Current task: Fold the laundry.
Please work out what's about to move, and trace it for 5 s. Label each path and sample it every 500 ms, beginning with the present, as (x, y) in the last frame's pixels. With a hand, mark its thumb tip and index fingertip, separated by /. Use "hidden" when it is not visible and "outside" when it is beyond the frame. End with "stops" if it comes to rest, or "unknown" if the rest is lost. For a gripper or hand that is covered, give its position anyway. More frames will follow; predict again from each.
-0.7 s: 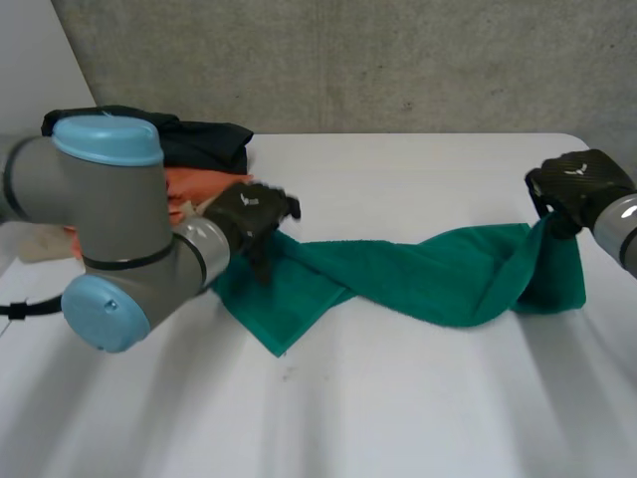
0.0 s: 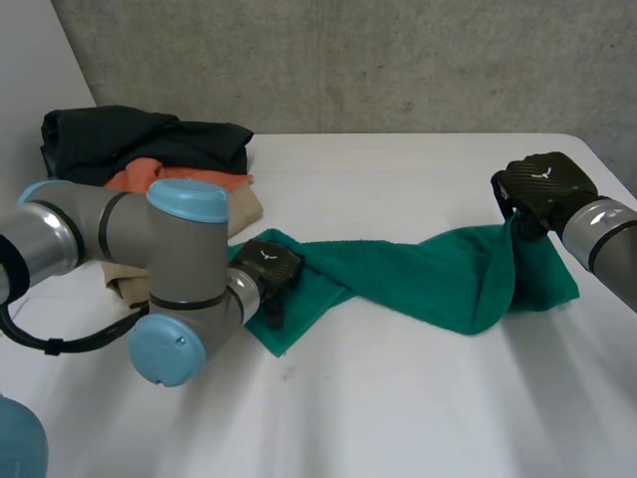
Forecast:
green towel: (403, 279) (403, 278) (406, 274) (405, 244) (404, 152) (393, 131) (357, 221) (352, 221) (361, 202) (370, 182) (378, 185)
left black-gloved robot hand: (275, 326)/(299, 275) (280, 327)/(305, 278) (281, 314)/(301, 279) (245, 228)/(257, 211) (199, 82)/(213, 69) (220, 103)/(235, 90) (244, 262)/(266, 221) (250, 298)/(280, 229) (257, 291)/(271, 235) (264, 285)/(261, 241) (270, 256)/(265, 226)
right black-gloved robot hand: (520, 225)/(510, 217) (526, 217)/(516, 209) (528, 214)/(518, 205) (527, 216)/(517, 207) outside outside (532, 207)/(524, 198) (527, 212)/(520, 202) outside outside outside

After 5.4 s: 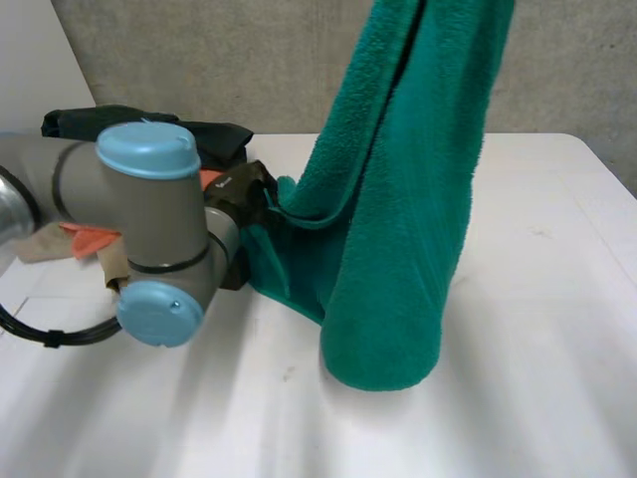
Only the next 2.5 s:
green towel: (383, 199) (363, 259) (383, 60) (343, 221) (350, 229) (357, 235)
left black-gloved robot hand: (274, 222)/(275, 202) (179, 136)/(196, 122) outside (212, 267)/(227, 249) (191, 278)/(205, 258) (165, 290)/(180, 275)
right black-gloved robot hand: outside (565, 138)/(555, 128) outside (539, 237)/(532, 227) (555, 237)/(547, 226) (592, 268)/(579, 258)

